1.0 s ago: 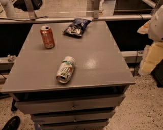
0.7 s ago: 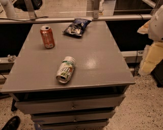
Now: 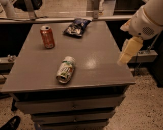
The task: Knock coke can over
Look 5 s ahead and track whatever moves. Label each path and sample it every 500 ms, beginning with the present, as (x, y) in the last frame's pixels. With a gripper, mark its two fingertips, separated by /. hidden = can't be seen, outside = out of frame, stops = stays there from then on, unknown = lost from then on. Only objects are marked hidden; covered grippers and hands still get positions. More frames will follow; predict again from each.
red coke can: (48, 37) (48, 37) (48, 37) (48, 37) (48, 37) (47, 37) (47, 37) (46, 37) (44, 38) (46, 34) (48, 29)
robot gripper: (120, 63)/(121, 28) (99, 56)/(102, 25) (79, 52)/(82, 24) (64, 49)/(70, 23) (51, 47)/(60, 23) (42, 47)/(53, 25) (36, 48)/(48, 28) (37, 48)/(47, 33) (39, 45)/(44, 38) (42, 41)/(46, 35) (46, 37)/(49, 29)

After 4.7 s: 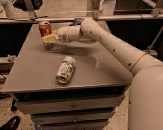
red coke can: (46, 33) (49, 27) (55, 28) (63, 33) (71, 37) (71, 40) (72, 43) (73, 46) stops
robot gripper: (43, 40)/(46, 34) (48, 35)/(50, 27) (58, 37)/(57, 26) (68, 40)/(64, 29) (77, 42)/(71, 33) (78, 45)/(71, 36) (80, 47)/(71, 39) (82, 49)/(70, 40) (86, 51)/(66, 36) (90, 51)/(64, 32) (97, 51)/(78, 27)

